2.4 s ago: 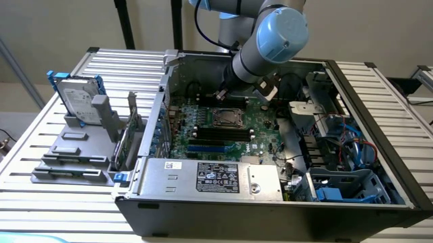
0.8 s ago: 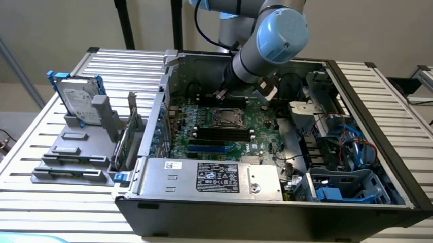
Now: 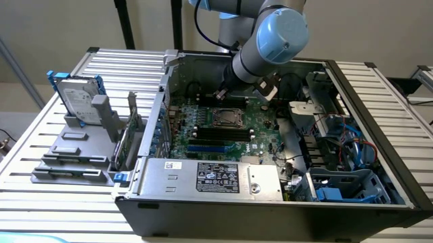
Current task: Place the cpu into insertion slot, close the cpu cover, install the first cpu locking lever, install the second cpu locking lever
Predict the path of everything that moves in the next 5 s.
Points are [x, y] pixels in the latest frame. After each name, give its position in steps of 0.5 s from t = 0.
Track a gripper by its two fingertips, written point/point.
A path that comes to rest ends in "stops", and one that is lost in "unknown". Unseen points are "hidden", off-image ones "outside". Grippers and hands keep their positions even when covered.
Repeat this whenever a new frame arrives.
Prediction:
gripper: [221, 95]/[221, 94] [221, 94]/[221, 94] [221, 94]/[221, 94] [221, 94]/[221, 94] [221, 94]/[221, 94] [221, 95]/[221, 95] [222, 98]/[222, 98] [222, 100]/[222, 100] [222, 102]/[223, 102] [223, 104]/[223, 104] [223, 106]/[223, 106]

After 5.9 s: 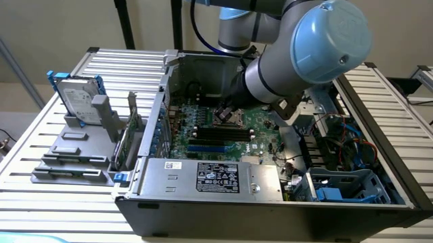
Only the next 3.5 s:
gripper: [224, 107]/[224, 107] [224, 108]/[224, 108] [224, 109]/[224, 109] [223, 112]/[223, 112] [218, 114]/[218, 114] stops

